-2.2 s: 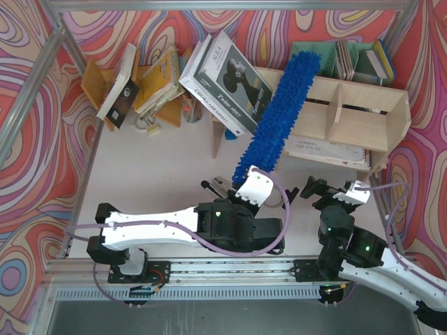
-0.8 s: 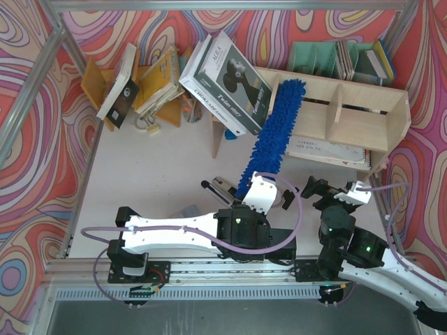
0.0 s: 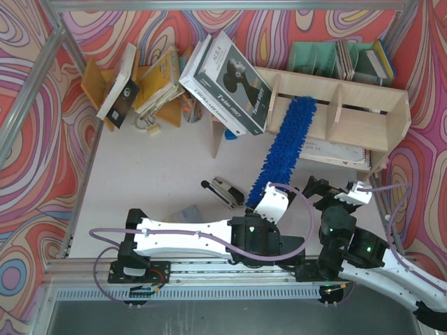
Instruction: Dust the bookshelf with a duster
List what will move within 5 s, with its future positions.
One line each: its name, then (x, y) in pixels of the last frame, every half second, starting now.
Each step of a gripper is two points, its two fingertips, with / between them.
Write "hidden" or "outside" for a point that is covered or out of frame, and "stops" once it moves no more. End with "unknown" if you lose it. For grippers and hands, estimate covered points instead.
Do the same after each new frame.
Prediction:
blue fluffy duster: (279, 158) (289, 163) (291, 155) (290, 159) (281, 162) (267, 154) (286, 151) (284, 146) (266, 138) (273, 151) (290, 154)
robot's left gripper: (247, 226)/(255, 230) (252, 228)/(259, 232) (245, 220)/(253, 224) (249, 227)/(256, 232) (240, 225)/(247, 229) (232, 219)/(239, 223) (255, 219)/(262, 223) (248, 211)/(256, 215) (229, 207)/(237, 211) (237, 217)/(244, 220) (253, 217)/(260, 221)

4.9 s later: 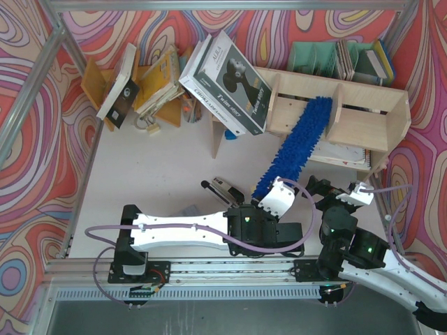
blue fluffy duster: (289, 155) (292, 149) (276, 136) (265, 136) (280, 146) (296, 155) (296, 152) (288, 134) (277, 138) (282, 145) (296, 134)
robot's left gripper: (251, 216)/(258, 221) (254, 214)/(261, 218) (236, 206)/(244, 210) (228, 207)/(235, 210) (238, 216)/(245, 219) (262, 219)/(270, 223) (265, 215)/(272, 219) (251, 205)/(259, 209) (236, 208)/(244, 211) (255, 216)/(262, 220) (256, 210)/(264, 215)

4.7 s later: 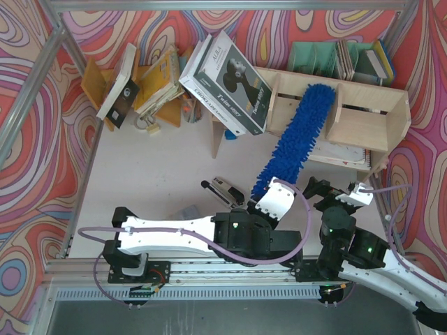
blue fluffy duster: (291, 149) (305, 137) (319, 148) (322, 158) (323, 158) (329, 159) (339, 163) (346, 159) (350, 154) (345, 156) (334, 160)
robot's left gripper: (253, 214)/(261, 218) (259, 211)/(267, 216) (274, 221)/(282, 226) (275, 221)/(282, 226) (278, 222)/(285, 227) (280, 215)/(287, 220) (285, 222)/(292, 228) (294, 222)/(301, 228) (293, 212)/(300, 218) (291, 219)/(298, 225) (289, 215)/(296, 220)
robot's right gripper: (314, 178)/(338, 189) (318, 167)/(343, 179) (338, 164)/(364, 178) (322, 168)/(350, 176) (336, 167)/(361, 176) (347, 167)/(371, 177) (350, 167)/(373, 178) stops

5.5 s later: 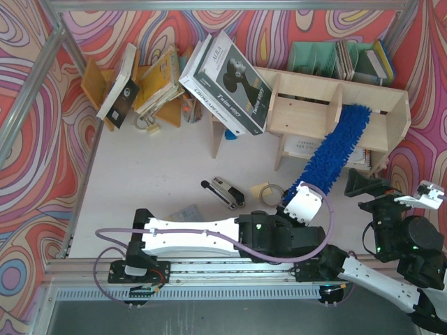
blue fluffy duster: (325, 161) (329, 163) (335, 166) (330, 166) (333, 163) (338, 157) (339, 151) (341, 145) (315, 155) (293, 182) (294, 194)
robot's left gripper: (284, 224)/(291, 229) (286, 222)/(293, 227) (283, 225)/(291, 230) (295, 229)/(302, 234) (279, 220)/(287, 225) (296, 223)/(303, 228) (282, 220)/(290, 224) (289, 217)/(297, 221) (263, 219)/(271, 224) (237, 241)/(243, 248) (230, 238)/(235, 244)
robot's right gripper: (353, 169)/(376, 180) (353, 169)/(376, 180) (353, 169)/(376, 180) (353, 169)/(376, 180) (353, 169)/(376, 180) (353, 169)/(376, 180) (353, 169)/(376, 180) (353, 169)/(376, 180) (352, 169)/(375, 179) (337, 164)/(362, 172) (320, 162)/(347, 170)

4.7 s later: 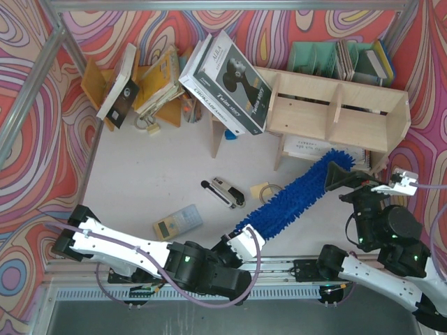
blue fluffy duster: (287, 198) (302, 190) (319, 182) (334, 175) (332, 178) (329, 182) (332, 181) (336, 179) (329, 188) (322, 196) (314, 196)
robot's left gripper: (232, 245)/(237, 252) (234, 236)/(239, 242) (247, 226)/(251, 234) (259, 206)/(263, 213) (261, 215)/(265, 221) (257, 217)/(260, 224) (258, 227)/(261, 234) (263, 208)/(266, 215) (265, 209)/(268, 216) (258, 217)/(261, 223) (251, 224)/(254, 230)
robot's right gripper: (332, 162)/(357, 170) (316, 161)/(343, 169) (323, 149)/(351, 158) (333, 150)/(361, 159) (337, 150)/(365, 159) (335, 153)/(364, 161) (328, 157)/(358, 162) stops

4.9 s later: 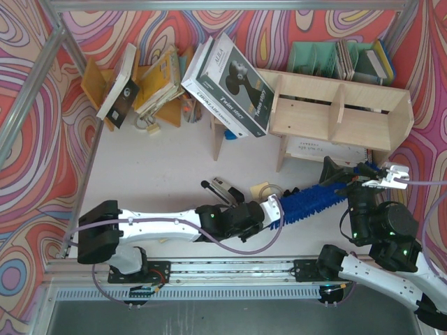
blue fluffy duster: (318, 198) (296, 189) (278, 178) (294, 168) (316, 167) (291, 164) (309, 167) (327, 170) (337, 173) stops
robot's left gripper: (254, 222)/(257, 229) (237, 223)/(241, 229) (218, 220)/(223, 225) (252, 215)/(258, 220) (278, 215)/(284, 220) (247, 212)/(254, 216) (279, 213)/(285, 218) (285, 215)/(290, 220) (280, 221)/(285, 226) (279, 214)/(284, 220) (280, 220)/(284, 226)

